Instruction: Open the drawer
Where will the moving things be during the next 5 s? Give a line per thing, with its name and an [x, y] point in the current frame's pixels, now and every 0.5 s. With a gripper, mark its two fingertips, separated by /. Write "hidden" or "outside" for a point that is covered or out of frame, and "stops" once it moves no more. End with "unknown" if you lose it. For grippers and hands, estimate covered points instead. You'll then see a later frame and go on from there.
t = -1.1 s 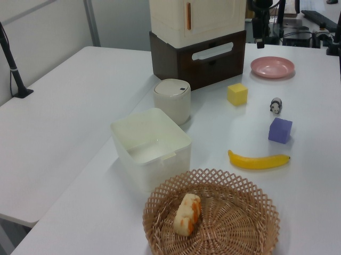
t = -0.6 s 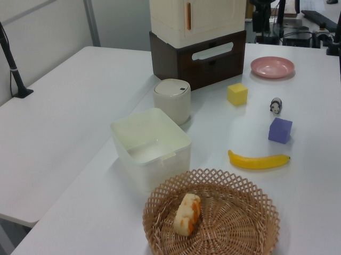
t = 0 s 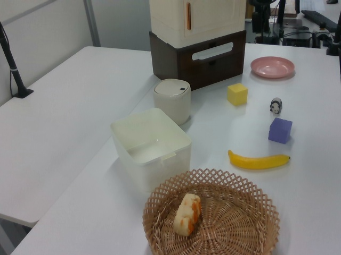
gripper: [266, 31]/[260, 42] [266, 31]/[260, 42] [266, 30]/[260, 41] [266, 30]/[260, 41] [257, 31]/[250, 42] [236, 37]/[231, 49] [215, 34]/[220, 48] [208, 38]/[213, 53] [209, 48]/[215, 62] [209, 57]/[212, 64] [209, 61]/[210, 65]

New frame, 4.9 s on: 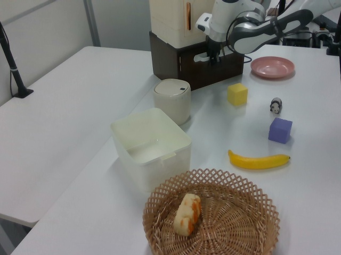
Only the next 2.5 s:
dark brown drawer with white handle: [208, 52] [215, 57] [220, 60] stops
gripper: [209, 60]/[210, 65] [213, 68]/[214, 72] [218, 72]/[219, 76] [216, 65]/[218, 73] [222, 55]/[222, 63] [245, 67]/[239, 81]

